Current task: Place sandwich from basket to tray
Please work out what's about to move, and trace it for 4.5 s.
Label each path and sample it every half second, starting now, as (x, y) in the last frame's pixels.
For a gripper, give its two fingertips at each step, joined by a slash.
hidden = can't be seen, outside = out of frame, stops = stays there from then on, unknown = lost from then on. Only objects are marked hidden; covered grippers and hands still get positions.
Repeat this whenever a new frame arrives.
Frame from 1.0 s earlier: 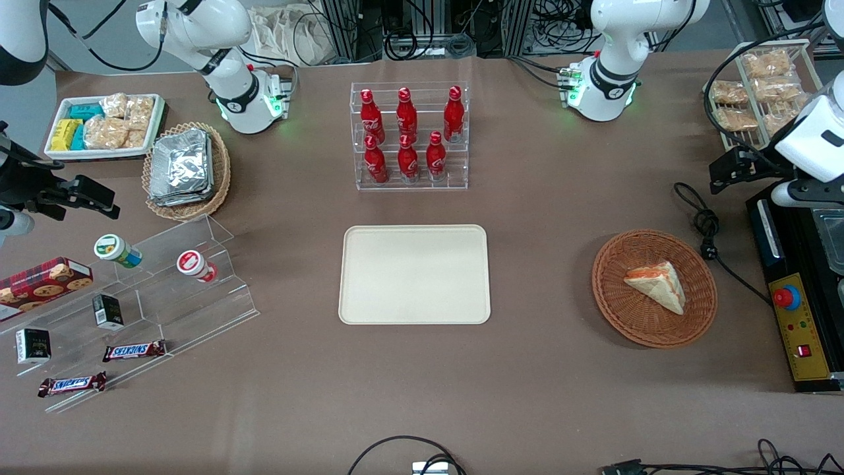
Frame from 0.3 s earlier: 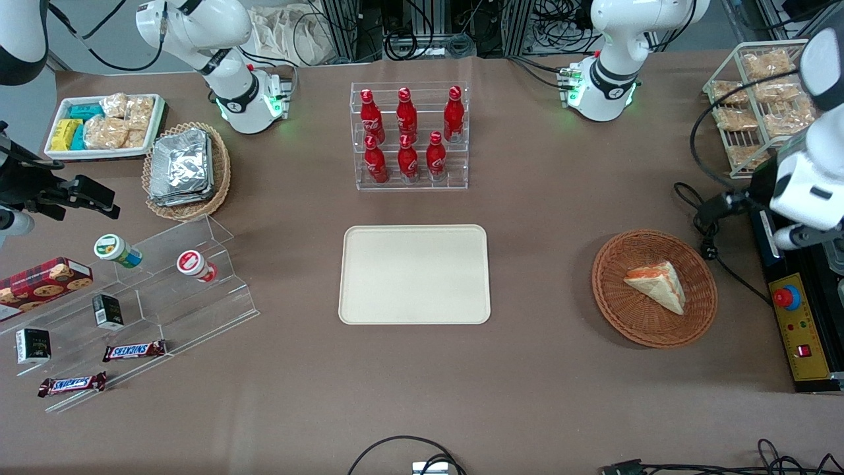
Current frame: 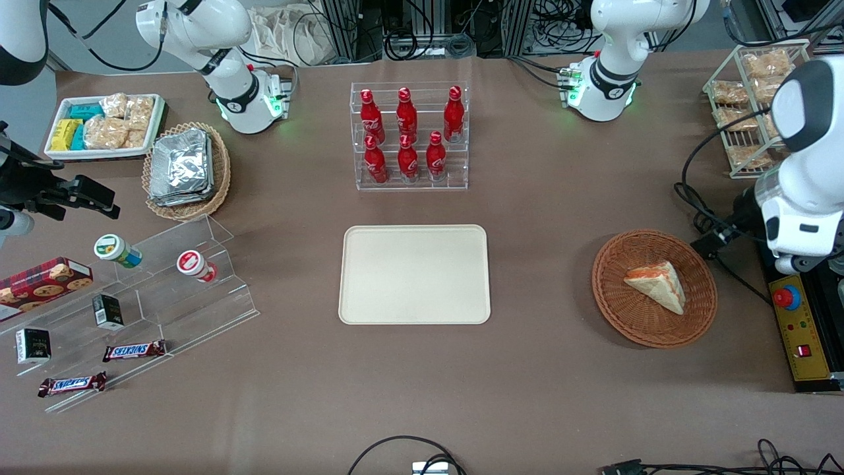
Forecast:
triangular sandwich: (658, 285) (658, 285) (658, 285) (658, 285) (658, 285) (620, 268) (552, 271) (482, 279) (467, 281) (466, 281)
gripper: (696, 246)/(732, 219) (671, 277)/(689, 245) (664, 278)/(679, 248) (655, 287)/(669, 258) (654, 282)/(660, 270) (618, 255)/(622, 251) (515, 235)/(521, 233) (470, 256)/(476, 255) (460, 264)/(476, 262) (468, 258)/(507, 251)

